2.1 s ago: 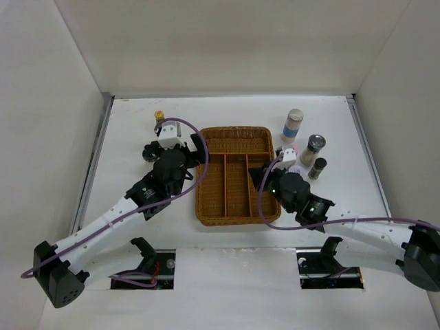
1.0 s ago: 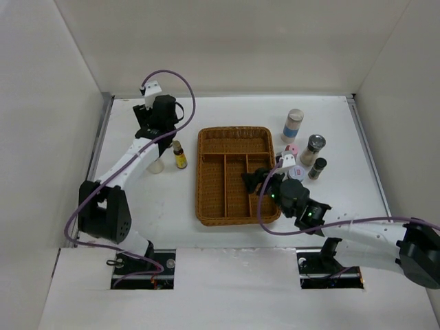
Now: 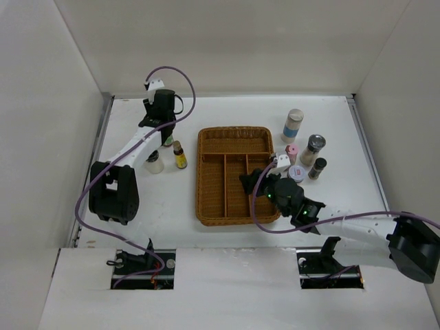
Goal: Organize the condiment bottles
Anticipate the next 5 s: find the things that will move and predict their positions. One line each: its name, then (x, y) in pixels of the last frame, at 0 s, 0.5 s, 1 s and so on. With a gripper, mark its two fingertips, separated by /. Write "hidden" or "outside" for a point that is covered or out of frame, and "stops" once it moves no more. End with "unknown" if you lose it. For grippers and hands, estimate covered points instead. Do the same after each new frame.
red sauce bottle with green label: (164, 129) (179, 113) (212, 121) (219, 129) stops
small yellow-label bottle: (179, 155) (179, 155) (179, 155) (179, 155) (179, 155) (179, 155) hidden hidden hidden hidden (208, 159)
robot's left gripper: (157, 116)/(165, 113) (169, 92)/(179, 90) (207, 101)/(216, 101) (214, 116)/(223, 116) (209, 116)/(225, 116) (199, 107)/(223, 106) (170, 144)/(186, 141) (170, 149)/(181, 147) (173, 146)/(180, 145) (179, 135)/(188, 134) (207, 150)/(215, 150)
robot's right gripper: (240, 175)/(252, 173) (251, 168)/(263, 167) (260, 164)/(273, 165) (260, 164)/(272, 165) (261, 164)/(273, 165) (261, 165)/(273, 166) (263, 165)/(271, 166) (262, 166)/(271, 167) stops

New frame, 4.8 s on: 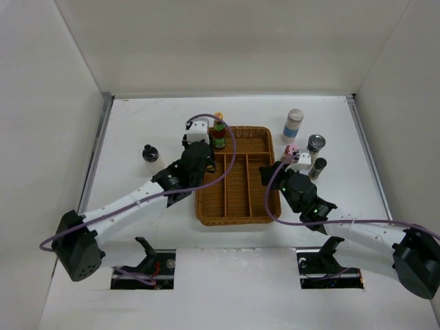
white bottle with black cap: (153, 159) (153, 159) (153, 159) hidden hidden hidden hidden (205, 185) (211, 186) stops
robot's left gripper: (200, 144)/(209, 144) (211, 149)/(219, 150) (208, 149)/(224, 150) (175, 136)/(194, 132) (142, 153)/(162, 144) (142, 154)/(156, 147) (159, 153)/(175, 148) (194, 169)/(211, 171) (204, 175)/(220, 178) (188, 160)/(213, 161) (174, 159)/(197, 156)
robot's right gripper: (260, 167)/(269, 168) (260, 167)/(269, 168) (260, 167)/(269, 167) (261, 165)/(271, 166) (260, 166)/(272, 167) (259, 166)/(272, 167) (260, 166)/(272, 167) (264, 163)/(274, 164) (271, 157)/(284, 160) (294, 117)/(312, 125) (289, 119)/(309, 123)

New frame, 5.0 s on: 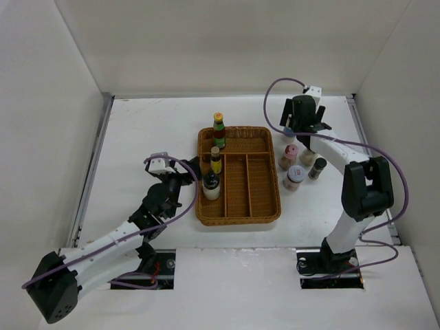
tall blue-label jar: (292, 126) (288, 120) (261, 138) (238, 156) stops
pink-lid spice jar: (288, 157) (288, 157) (288, 157) (288, 157) hidden (288, 157) (288, 157) hidden (240, 181) stops
robot's right gripper: (289, 119)/(309, 123) (290, 118)/(304, 121) (251, 125)/(267, 123) (232, 152)/(247, 148) (233, 150)/(254, 145) (282, 142)/(301, 147) (287, 146)/(299, 149) (285, 129)/(297, 132) (245, 173)/(257, 170) (233, 174)/(245, 171) (241, 167)/(259, 164)

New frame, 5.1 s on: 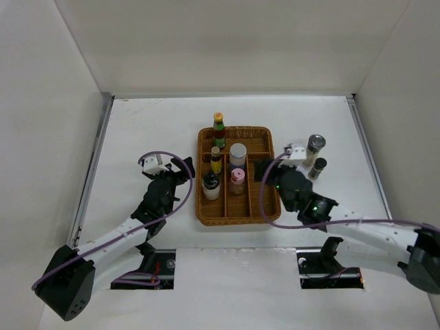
short white-lid jar: hidden (294, 177) (294, 177) (263, 191) hidden (237, 200) stops
salt grinder with dark top: (312, 150) (312, 150) (312, 150) (312, 150) (312, 150) (312, 150) hidden (312, 150) (309, 150) (277, 148) (262, 161)
robot's right gripper: (256, 160)/(274, 160) (289, 168)/(309, 175) (287, 169)/(303, 174) (260, 180)/(277, 178) (231, 192)/(247, 186) (225, 198)/(243, 191) (286, 143)/(291, 144) (310, 129)/(331, 137) (307, 138)/(322, 144) (276, 122)/(293, 124) (255, 152)/(271, 151)

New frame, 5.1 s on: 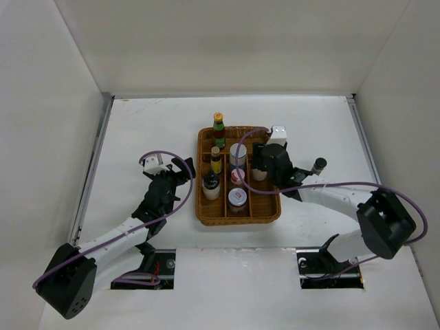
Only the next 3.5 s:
small black-cap pepper jar: (317, 168) (317, 168) hidden hidden hidden hidden hidden (263, 188)
robot's right gripper: (253, 154)/(269, 154) (261, 146)/(282, 148) (315, 153)/(334, 164) (313, 161)/(324, 167) (300, 154)/(311, 159) (258, 179)/(270, 178) (253, 187)/(272, 184) (274, 159)/(296, 162)

